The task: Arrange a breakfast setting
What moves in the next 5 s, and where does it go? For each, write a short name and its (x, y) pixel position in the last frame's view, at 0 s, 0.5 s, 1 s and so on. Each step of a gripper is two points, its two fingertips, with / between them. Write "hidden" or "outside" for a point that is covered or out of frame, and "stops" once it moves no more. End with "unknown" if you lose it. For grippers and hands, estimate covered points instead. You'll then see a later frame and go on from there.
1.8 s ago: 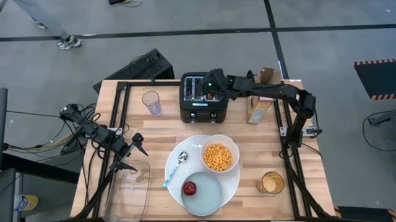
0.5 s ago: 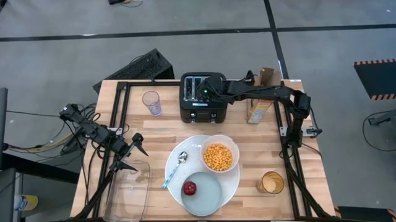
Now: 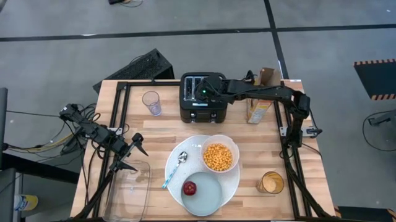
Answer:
bagel half: hidden hidden hidden hidden hidden hidden (222, 78) (227, 96) (223, 121) (242, 129) (242, 142)
robot's right gripper: (203, 92)/(214, 90) (204, 92)/(215, 90) (206, 92)/(213, 90) (208, 91)/(210, 90) (209, 90)/(211, 90) (212, 79)/(214, 78) (226, 76)/(229, 75) (235, 92)/(236, 90) (232, 115)/(231, 112) (250, 123)/(249, 120) (249, 136)/(248, 133)

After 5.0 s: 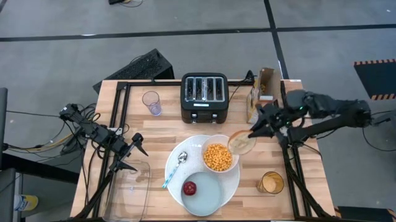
bagel half: (242, 142) (233, 165) (222, 175) (215, 180) (212, 185) (208, 196) (207, 197) (207, 199) (209, 198) (210, 195) (209, 194)
robot's right gripper: (249, 136)/(248, 133) (238, 159)/(237, 157) (227, 170)/(226, 167) (218, 176)/(218, 174) (216, 182)/(216, 180) (211, 193)/(211, 190) (211, 193)/(212, 191) (210, 195)/(210, 193) (211, 194)/(212, 192) (212, 194)/(212, 190) (211, 194)/(212, 188)

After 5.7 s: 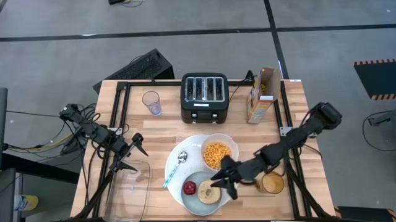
robot's right gripper: (211, 187)/(211, 181) (231, 174)/(227, 165) (251, 157)/(247, 149) (263, 152)/(259, 144) (260, 144)/(257, 137) (254, 141)/(253, 135) stops

